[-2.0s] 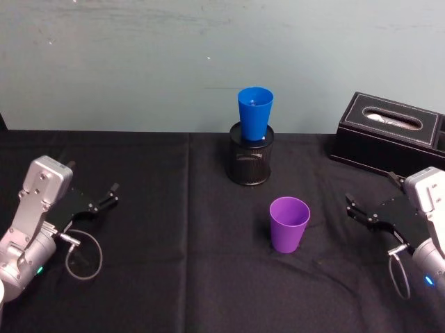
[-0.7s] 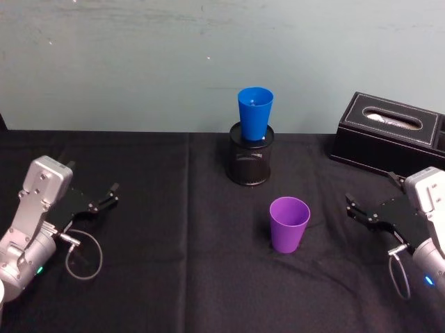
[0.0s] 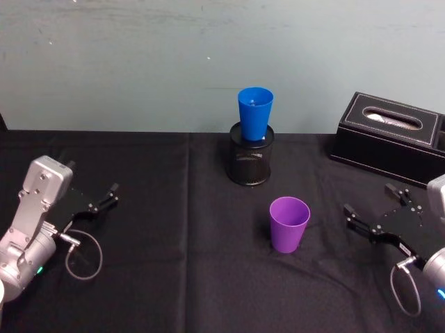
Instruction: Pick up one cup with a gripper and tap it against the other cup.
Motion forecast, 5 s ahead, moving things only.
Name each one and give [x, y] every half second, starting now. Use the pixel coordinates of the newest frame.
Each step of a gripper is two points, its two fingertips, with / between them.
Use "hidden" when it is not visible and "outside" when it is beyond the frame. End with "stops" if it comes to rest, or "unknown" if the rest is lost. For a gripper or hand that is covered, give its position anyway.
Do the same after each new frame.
robot's right gripper: [346, 210]/[386, 190] [339, 227]/[377, 206] [324, 238]/[359, 216] [308, 242]/[343, 219] [293, 242]/[325, 217] [285, 236]/[317, 211] [278, 233]/[309, 209] [271, 231]/[301, 207] [269, 228]/[299, 204] [268, 227]/[299, 203] [271, 224]/[296, 205]

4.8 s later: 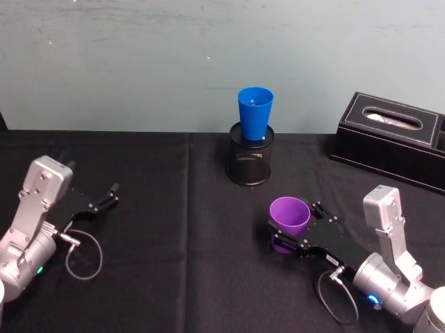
purple cup: [289, 223] [289, 222] [289, 222] [288, 220] [288, 204] [289, 196] [289, 195] [301, 188] [309, 182] [303, 175] [295, 159]
robot's right gripper: [269, 226]/[298, 203] [272, 223]/[295, 206] [272, 223]/[294, 206] [271, 221]/[294, 203] [271, 205]/[294, 187] [271, 196]/[295, 177] [271, 196]/[295, 178] [282, 188]/[307, 171] [291, 182]/[317, 167] [286, 176]/[312, 161] [277, 158]/[302, 144]

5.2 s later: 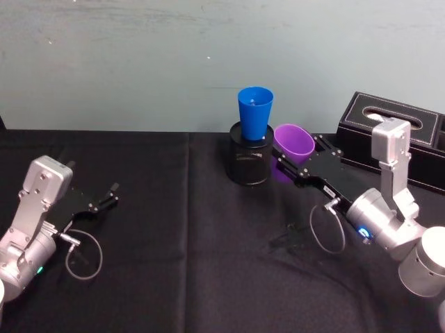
purple cup: [291, 151] [286, 140] [281, 129] [276, 121] [274, 117] [273, 116] [275, 119] [280, 124] [284, 130] [287, 136] [288, 140]
robot's right gripper: [274, 150]/[299, 136] [268, 136]/[292, 122] [263, 124]/[287, 110] [259, 120]/[283, 106] [257, 117]/[281, 103] [256, 114]/[280, 100] [258, 119]/[282, 105] [262, 123]/[286, 108] [266, 129]/[290, 114] [269, 136]/[294, 122] [270, 138]/[294, 124]

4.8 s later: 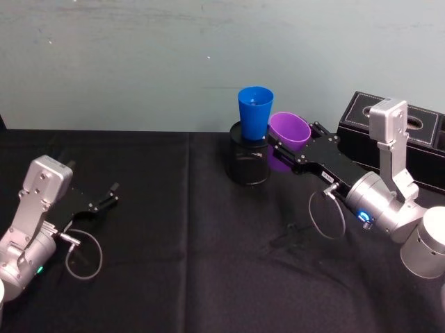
purple cup: [288, 140] [287, 140] [287, 139] [287, 139] [287, 141] [287, 147] [287, 152] [286, 161] [284, 171] [284, 173] [288, 176]
robot's right gripper: [270, 139]/[295, 124] [270, 138]/[294, 123] [270, 138]/[294, 123] [270, 138]/[294, 123] [270, 138]/[294, 123] [269, 142]/[294, 128] [270, 149]/[294, 134] [267, 161]/[291, 145] [265, 172]/[290, 155] [265, 173]/[290, 156] [269, 176]/[294, 159]

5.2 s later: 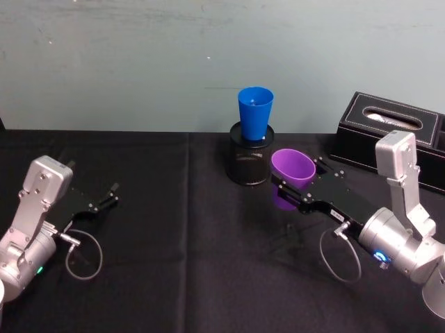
purple cup: [291, 178] [291, 189] [291, 200] [291, 212] [292, 217] [291, 220] stops
robot's right gripper: [273, 177]/[298, 160] [278, 189]/[302, 173] [275, 202]/[298, 186] [274, 212]/[296, 195] [276, 217]/[298, 200] [275, 221]/[297, 204] stops

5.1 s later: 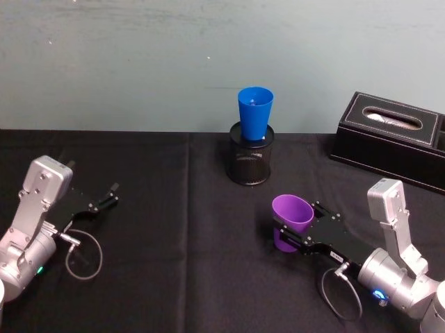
robot's right gripper: [275, 222]/[296, 204] [275, 222]/[296, 204] [271, 226]/[301, 202] [271, 226]/[301, 202] [271, 218]/[301, 194] [273, 204]/[304, 180] [273, 206]/[304, 181] [272, 206]/[304, 181] [278, 201]/[310, 178] [294, 191]/[329, 172] [315, 183]/[353, 169]

